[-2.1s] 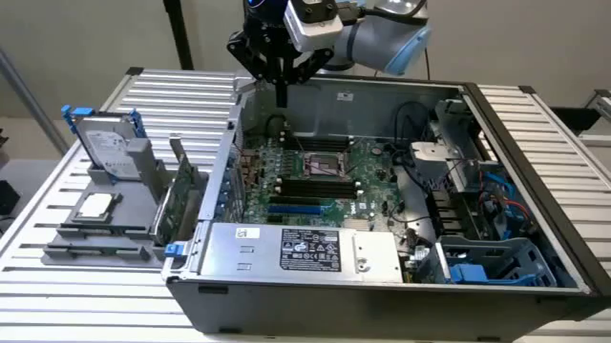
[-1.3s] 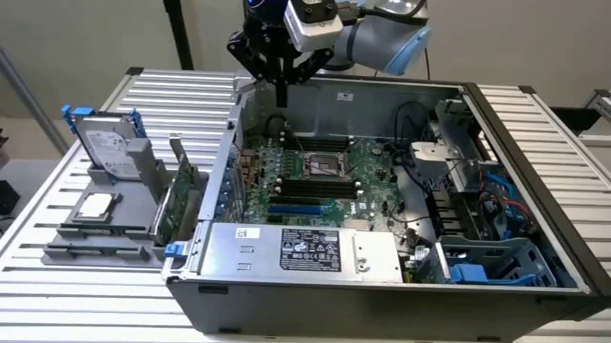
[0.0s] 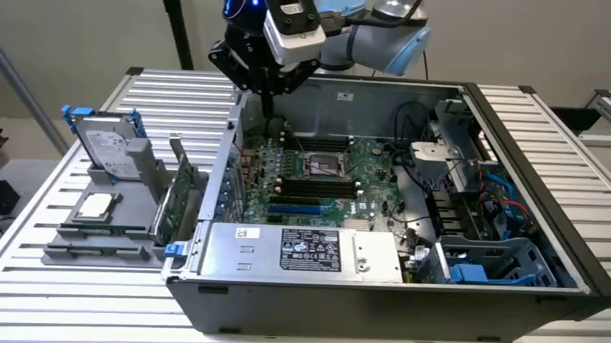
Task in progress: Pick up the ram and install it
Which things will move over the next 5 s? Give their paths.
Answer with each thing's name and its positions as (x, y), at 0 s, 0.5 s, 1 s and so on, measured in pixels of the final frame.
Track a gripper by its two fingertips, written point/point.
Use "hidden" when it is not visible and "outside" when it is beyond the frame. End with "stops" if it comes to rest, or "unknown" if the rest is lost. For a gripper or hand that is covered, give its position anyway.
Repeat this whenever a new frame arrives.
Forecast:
gripper: (272, 112)/(272, 112) (259, 116)/(259, 116) (243, 119)/(243, 119) (227, 122)/(227, 122) (211, 126)/(211, 126) (194, 129)/(194, 129) (177, 132)/(177, 132) (160, 136)/(160, 136) (142, 139)/(142, 139) (125, 142)/(125, 142) (108, 146)/(108, 146)

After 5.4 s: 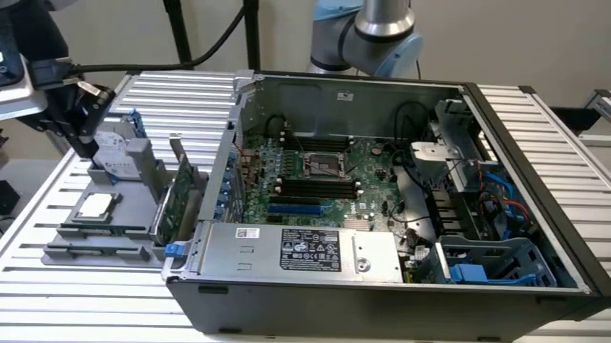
gripper: (95, 149)/(95, 149) (79, 153)/(79, 153) (62, 157)/(62, 157) (56, 158)/(56, 158) stops

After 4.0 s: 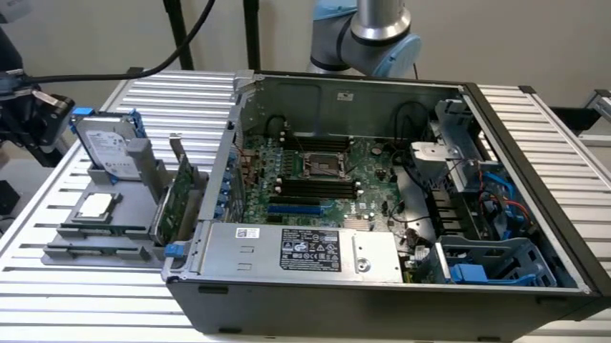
gripper: (56, 158)/(56, 158) (56, 158)/(56, 158) (56, 159)/(56, 159) (56, 160)/(56, 160) (57, 161)/(57, 161) (57, 163)/(57, 163) (58, 166)/(58, 166) (61, 169)/(61, 169) (64, 173)/(64, 173) (66, 176)/(66, 176) (69, 180)/(69, 180)

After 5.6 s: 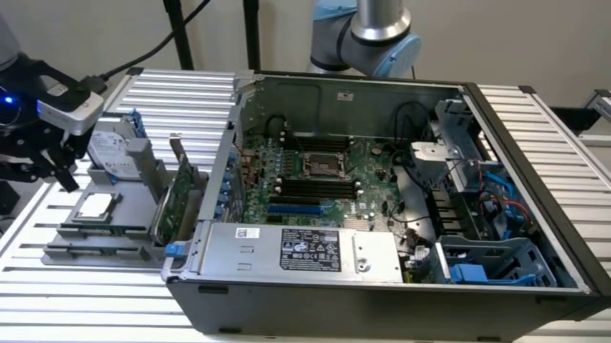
gripper: (72, 183)/(72, 183) (73, 186)/(73, 186) (73, 188)/(73, 188) (73, 189)/(73, 189) (74, 191)/(74, 191) (74, 193)/(74, 193) (74, 195)/(74, 195) (75, 197)/(75, 197) (74, 202)/(74, 202) (75, 207)/(75, 207) (77, 212)/(77, 212)

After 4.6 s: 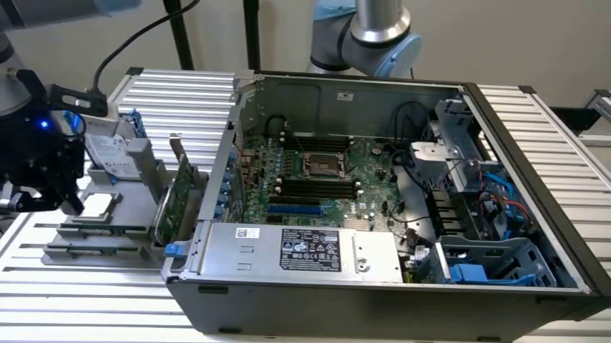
gripper: (75, 208)/(75, 208) (78, 212)/(78, 212) (79, 218)/(79, 218) (91, 195)/(60, 244) (93, 199)/(63, 249) (95, 203)/(65, 253) (97, 207)/(68, 257) (99, 211)/(71, 261) (101, 215)/(74, 265) (102, 217)/(77, 267) (105, 219)/(80, 269)

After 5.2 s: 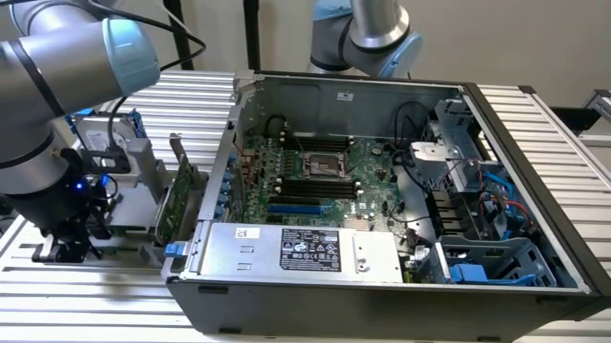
gripper: (106, 220)/(81, 270) (106, 221)/(82, 271) (98, 248)/(97, 250) (97, 249)/(97, 249) (98, 249)/(98, 249) (98, 249)/(98, 249) (98, 249)/(98, 249) (98, 249)/(98, 249) (97, 249)/(97, 249) (95, 246)/(95, 246) (90, 240)/(90, 240)

